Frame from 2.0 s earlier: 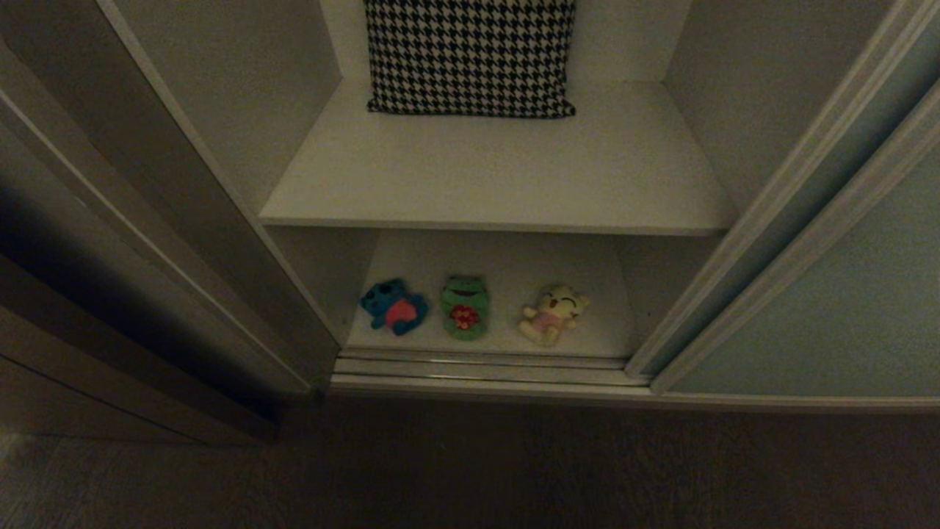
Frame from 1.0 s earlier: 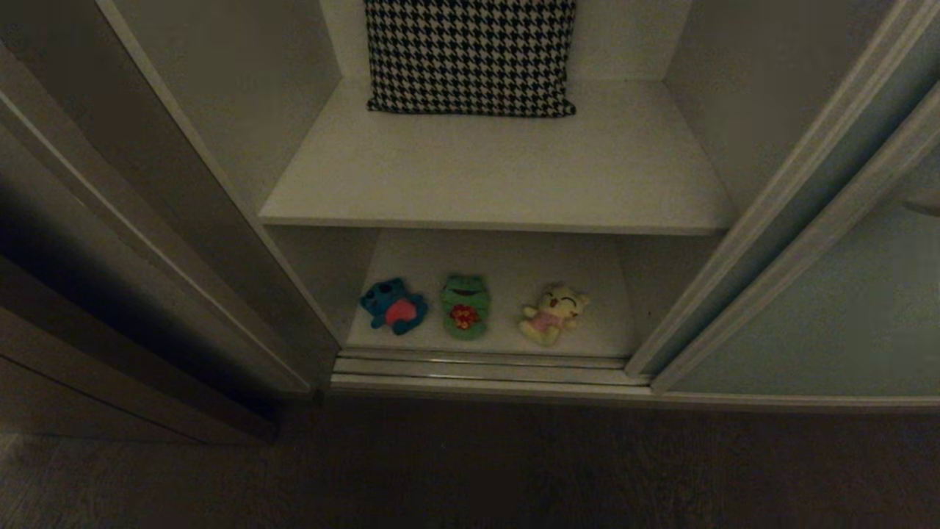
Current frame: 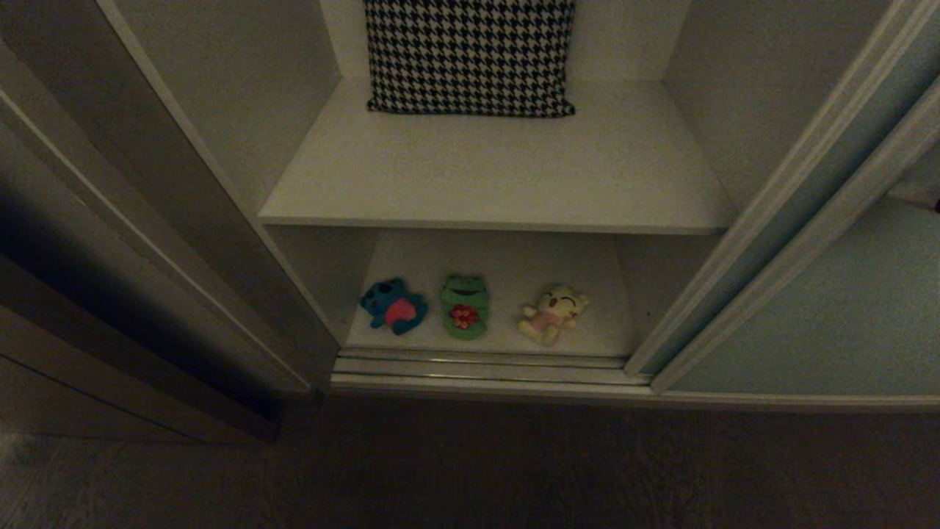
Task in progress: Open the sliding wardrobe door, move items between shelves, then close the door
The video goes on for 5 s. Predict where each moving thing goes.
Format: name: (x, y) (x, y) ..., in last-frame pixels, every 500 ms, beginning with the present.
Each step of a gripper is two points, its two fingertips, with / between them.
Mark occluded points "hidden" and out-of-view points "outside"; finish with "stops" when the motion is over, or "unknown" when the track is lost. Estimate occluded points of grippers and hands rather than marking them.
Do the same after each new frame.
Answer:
pale green sliding wardrobe door: (844, 291) (840, 280) (824, 250) (800, 225) (776, 209) (762, 204) (758, 203) (759, 203) (760, 204) (754, 202) (732, 198)
right gripper: (887, 188)/(887, 195) (864, 186)/(864, 193) (777, 193)/(776, 201) (751, 208)/(748, 218) (792, 228)/(789, 239) (812, 254)/(808, 267) (793, 190)/(789, 205) (706, 122)/(702, 138) (643, 124)/(640, 139) (607, 121)/(604, 135) (565, 123)/(563, 138)

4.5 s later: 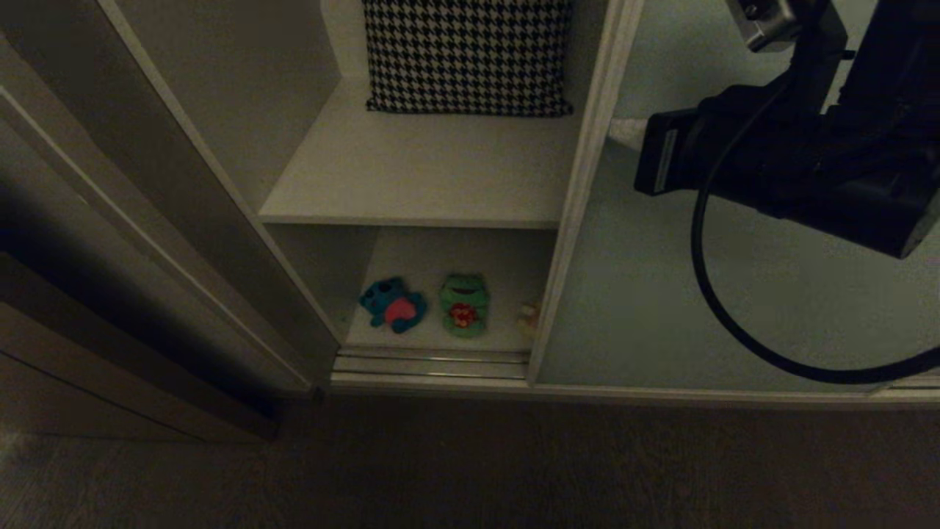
pale green sliding wardrobe door: (755, 203) (734, 199) (712, 195) (696, 191) (687, 189) stops
right gripper: (609, 121)/(607, 135) (568, 123)/(566, 138) (527, 126)/(525, 141) (703, 172)/(701, 187) outside outside outside outside outside outside outside

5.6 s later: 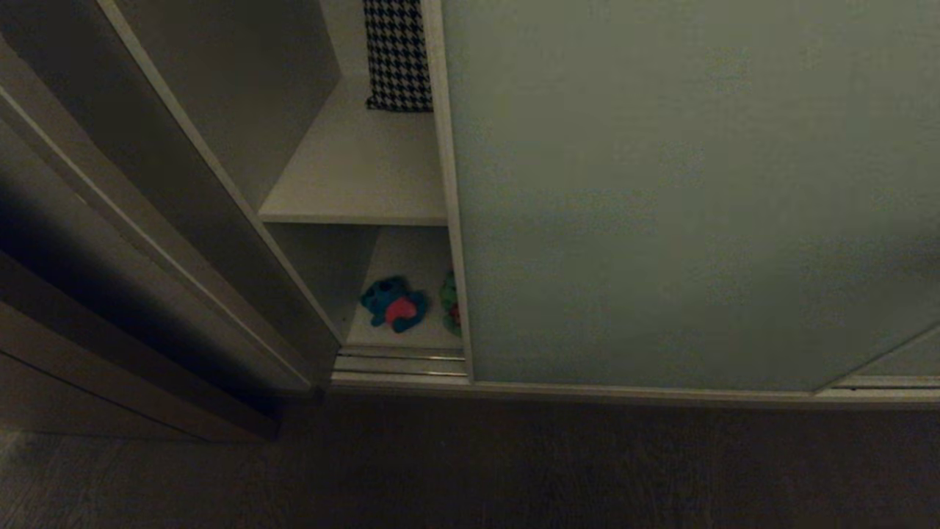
pale green sliding wardrobe door: (686, 188) (680, 187) (673, 185) (672, 185) (668, 183) (656, 182) (617, 176) (564, 168) (521, 163) (516, 162) (530, 164)

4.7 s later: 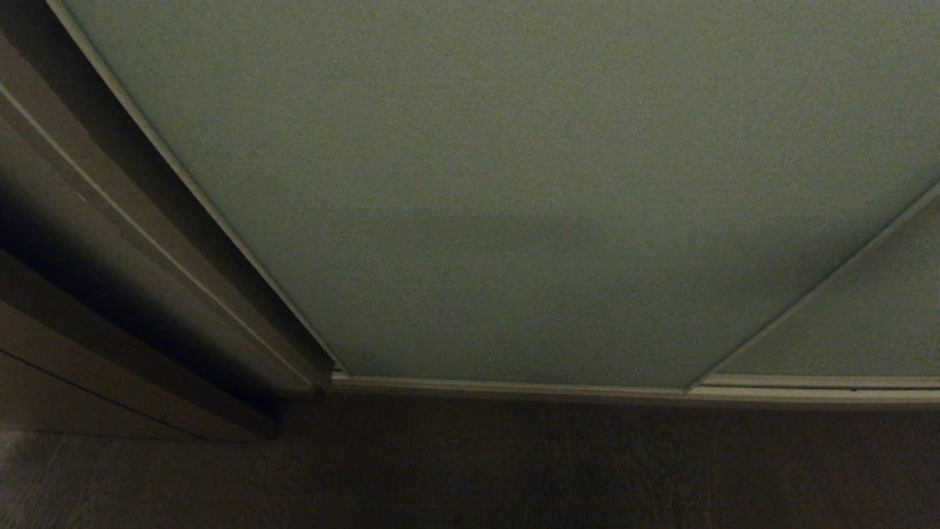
pale green sliding wardrobe door: (526, 163) (533, 164) (524, 164) (515, 163) (507, 162) stops
right gripper: outside (936, 203)/(936, 209) (930, 208)/(929, 214) (923, 214)/(921, 220) (924, 225)/(921, 231) outside outside outside outside outside outside

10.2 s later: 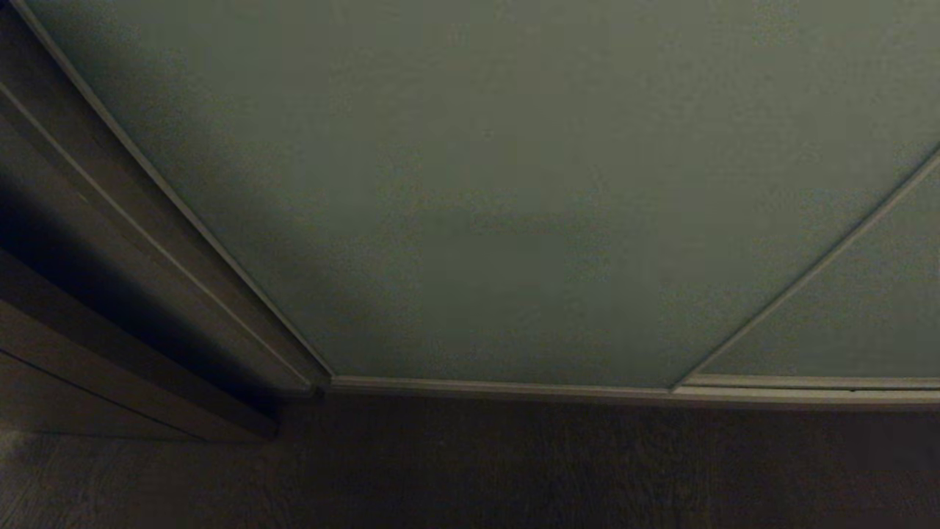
pale green sliding wardrobe door: (507, 162) (516, 163) (525, 163) (527, 163) (531, 164) (571, 169) (620, 177) (670, 185) (710, 193) (742, 200) (764, 204)
left gripper: outside outside outside outside outside outside (263, 0)/(266, 6) (372, 18)/(373, 35) (464, 32)/(466, 50) (368, 58)/(370, 76) (220, 113)/(223, 129)

